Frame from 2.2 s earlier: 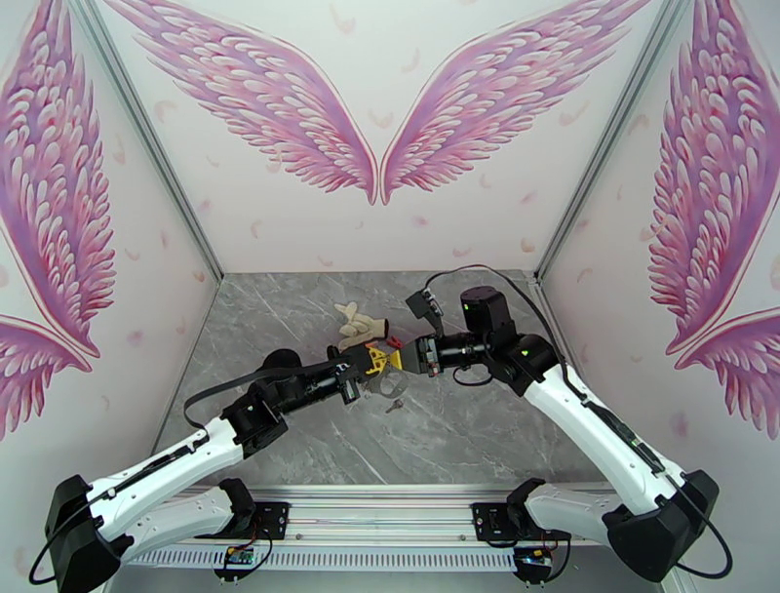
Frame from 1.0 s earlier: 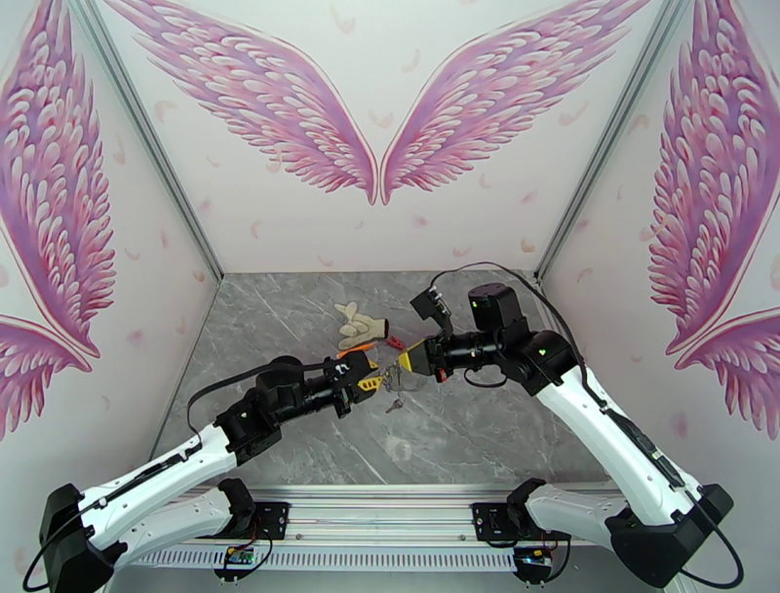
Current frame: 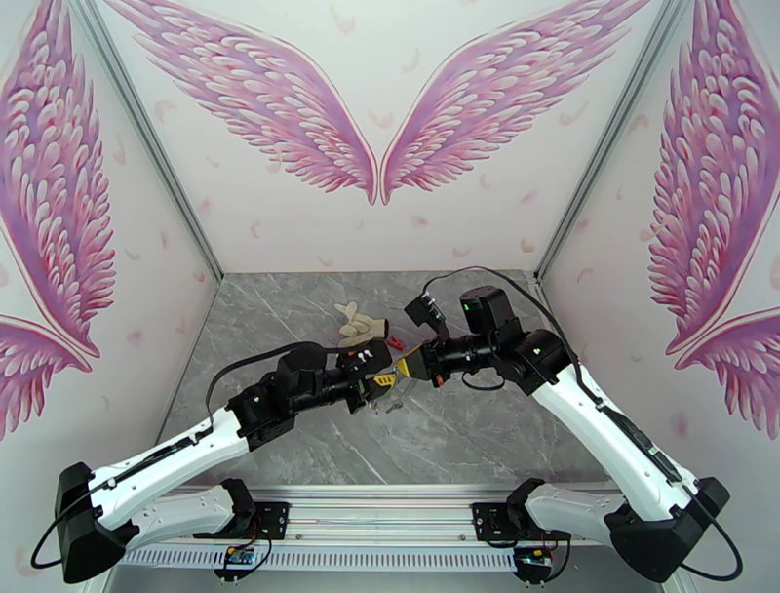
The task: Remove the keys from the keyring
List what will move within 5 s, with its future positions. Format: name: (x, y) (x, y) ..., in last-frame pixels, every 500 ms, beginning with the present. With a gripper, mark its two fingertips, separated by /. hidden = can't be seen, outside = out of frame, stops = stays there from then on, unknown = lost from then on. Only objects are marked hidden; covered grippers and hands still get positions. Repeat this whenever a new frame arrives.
small metal key: (375, 404) (383, 393) (389, 385) (392, 386) (395, 388) (397, 389) (395, 386) (392, 383) (396, 386) stops

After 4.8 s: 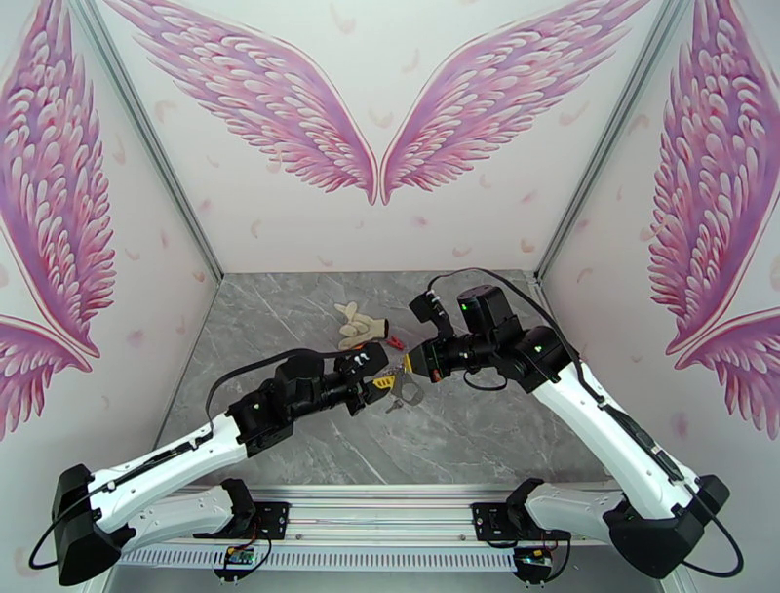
left gripper: (396, 378)/(389, 364) (401, 374)/(395, 362) (404, 369)/(400, 361) (405, 365)/(402, 360) (403, 365)/(400, 361) stops

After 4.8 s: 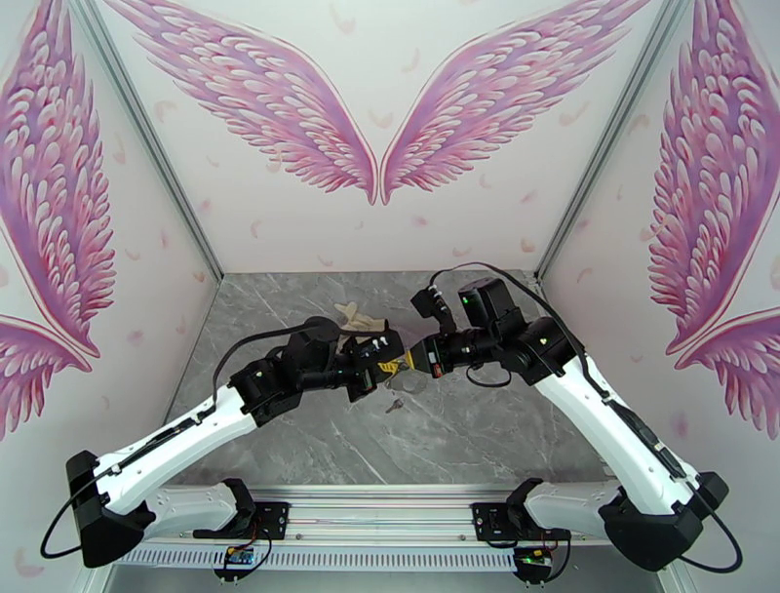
small metal key: (391, 382) (393, 382) (396, 378) (396, 388) (391, 389) (391, 386) (392, 383) (389, 383) (402, 380) (402, 389) (397, 399)
left gripper: (400, 365)/(397, 360) (396, 366)/(395, 362) (396, 364)/(395, 360) (397, 368)/(394, 360) (400, 373)/(396, 364) (397, 370)/(395, 364) (394, 367)/(394, 364) (396, 370)/(395, 365) (392, 385)/(387, 368) (395, 387)/(389, 368) (399, 386)/(393, 368)

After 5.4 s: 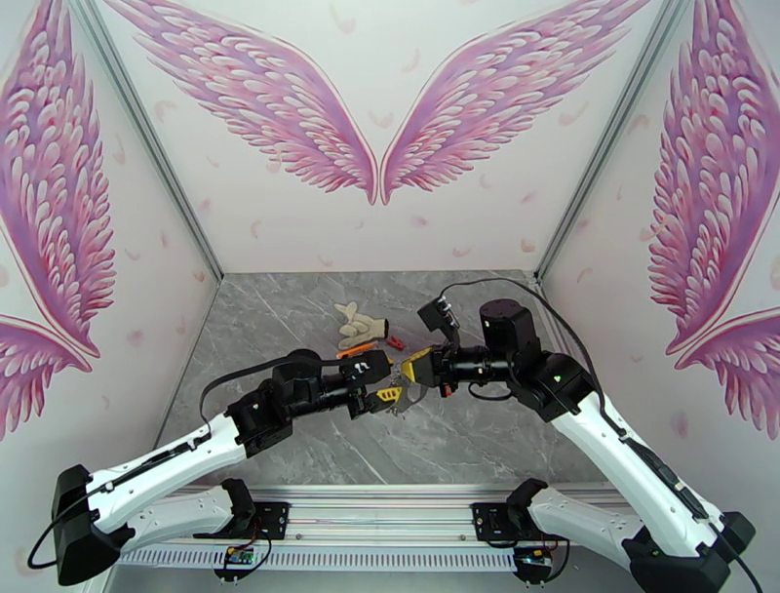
keyring with metal tag: (408, 388) (400, 395) (399, 392) (398, 389) (397, 386) (397, 384) (396, 382) (397, 380) (402, 378) (403, 373) (402, 369)
small metal key: (396, 406) (381, 419) (386, 411) (390, 403) (394, 395) (392, 394) (391, 392) (391, 390) (394, 389) (392, 385) (391, 381)
left gripper: (402, 389)/(394, 367) (406, 383)/(397, 366) (405, 383)/(397, 366) (403, 382)/(397, 367) (402, 382)/(397, 367) (401, 378)/(397, 366) (400, 373)/(397, 366) (400, 369)/(398, 364) (401, 366)/(399, 362) (397, 361)/(395, 357) (395, 358)/(392, 354)

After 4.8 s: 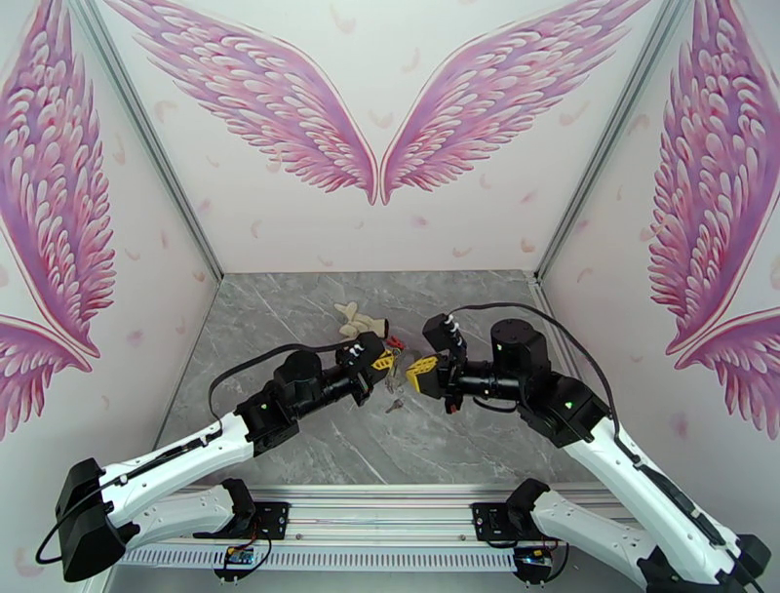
right gripper: (406, 375)/(409, 365) (399, 355)/(404, 347) (394, 344)/(398, 337) (391, 350)/(392, 345) (391, 353)/(392, 349) (391, 352)/(392, 348) (394, 354)/(395, 351) (397, 358)/(399, 354) (396, 362)/(397, 358) (392, 363)/(394, 359) (389, 362)/(390, 359)

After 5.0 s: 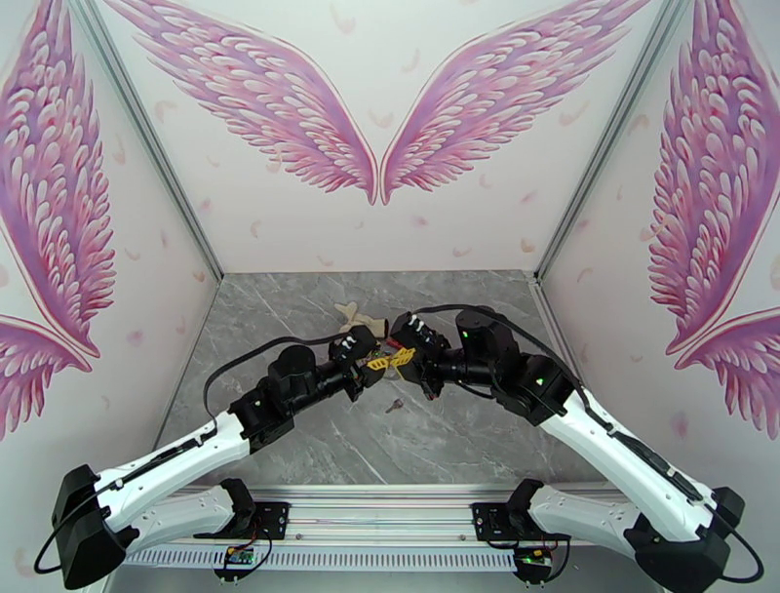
keyring with metal tag: (390, 364) (388, 376) (396, 394) (398, 400) (398, 403) (399, 405) (391, 392) (388, 391) (395, 403) stops
small metal key: (385, 372) (383, 384) (386, 397) (384, 405) (383, 409) (390, 404) (384, 398) (379, 392) (386, 401) (382, 406) (379, 410)
left gripper: (390, 361)/(381, 349) (384, 376)/(373, 354) (383, 381)/(373, 358) (387, 385)/(381, 361) (392, 389)/(388, 364) (392, 387)/(390, 370) (391, 380)/(390, 368) (388, 375)/(389, 367) (387, 386)/(383, 366) (389, 393)/(386, 370) (391, 392)/(391, 373)
right gripper: (389, 362)/(390, 359) (392, 365)/(393, 361) (392, 370)/(394, 366) (392, 373)/(393, 369) (392, 375)/(393, 371) (392, 376)/(393, 372) stops

